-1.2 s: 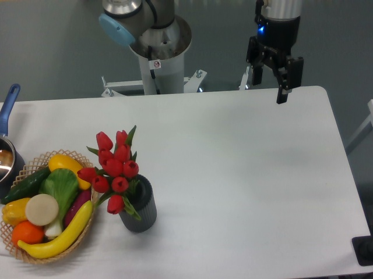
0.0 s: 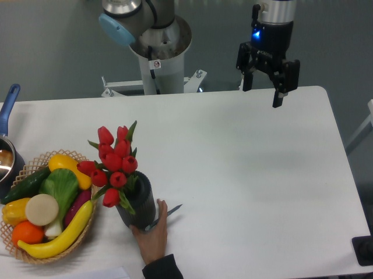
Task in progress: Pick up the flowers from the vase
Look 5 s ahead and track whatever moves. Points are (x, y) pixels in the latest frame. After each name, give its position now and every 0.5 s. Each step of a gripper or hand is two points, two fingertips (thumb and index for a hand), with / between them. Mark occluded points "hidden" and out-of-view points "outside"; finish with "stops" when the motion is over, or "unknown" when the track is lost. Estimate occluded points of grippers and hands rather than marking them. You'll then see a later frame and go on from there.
red tulip bouquet: (114, 167) (126, 172) (129, 174) (131, 176) (131, 176) (131, 176) (131, 176) (129, 177) (127, 178) stops
dark ribbed vase: (136, 201) (146, 205) (148, 206) (150, 208) (150, 208) (150, 208) (150, 208) (150, 207) (149, 207) (148, 206) (146, 204)
dark pen: (164, 217) (170, 221) hidden hidden hidden hidden hidden hidden hidden hidden hidden
white paper sheet: (99, 274) (100, 274) (104, 275) stops
human hand: (131, 226)/(161, 200) (139, 228)/(167, 205) outside outside outside outside outside outside outside outside outside
gripper: (275, 105)/(248, 90) (253, 116)/(222, 101) (227, 133)/(199, 116) (201, 159)/(174, 139) (178, 175)/(151, 151) (165, 186)/(143, 161) (154, 191)/(133, 165) (151, 201)/(130, 174) (146, 203)/(126, 175) (138, 198)/(127, 183) (138, 197)/(129, 185)

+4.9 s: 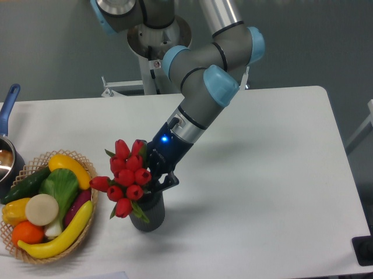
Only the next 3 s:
red tulip bouquet: (126, 179) (132, 173) (142, 159) (153, 146) (166, 133) (187, 125) (199, 121)
gripper: (138, 197)/(129, 185) (138, 193)/(127, 181) (140, 181)/(127, 168) (150, 172)/(135, 159) (158, 161)/(142, 146) (179, 152)/(160, 138) (204, 159)/(185, 146)

